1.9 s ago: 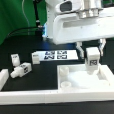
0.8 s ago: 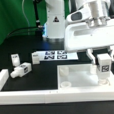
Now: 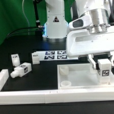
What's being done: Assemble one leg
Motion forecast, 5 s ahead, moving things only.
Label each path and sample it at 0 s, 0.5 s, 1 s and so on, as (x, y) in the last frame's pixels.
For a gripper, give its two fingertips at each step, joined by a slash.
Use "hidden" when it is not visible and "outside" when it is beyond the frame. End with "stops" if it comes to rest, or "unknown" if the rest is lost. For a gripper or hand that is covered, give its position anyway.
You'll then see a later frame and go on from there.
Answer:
white table leg: (104, 72) (104, 72) (104, 72) (104, 72) (102, 72) (103, 72) (103, 72) (104, 73) stops
gripper: (99, 69)/(109, 68) (99, 69)/(109, 68) (94, 68)/outside (92, 71)/outside (96, 71)/(109, 69) (98, 70)/(108, 70) (101, 68)/(108, 72) (100, 68)/(112, 73) (96, 70)/outside (97, 71)/outside (100, 71)/(111, 72)

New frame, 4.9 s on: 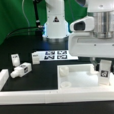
gripper: (100, 71)/(111, 71) (101, 70)/(108, 73) (100, 69)/(109, 74) (94, 70)/outside (96, 72)/outside (101, 71)/(111, 72) (103, 70)/(109, 74) (100, 70)/(111, 74) (95, 70)/outside (94, 72)/outside (101, 70)/(111, 71)

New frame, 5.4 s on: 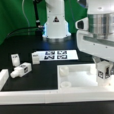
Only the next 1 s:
gripper: (102, 70)/(109, 73) (105, 70)/(108, 73) (106, 70)/(107, 74)

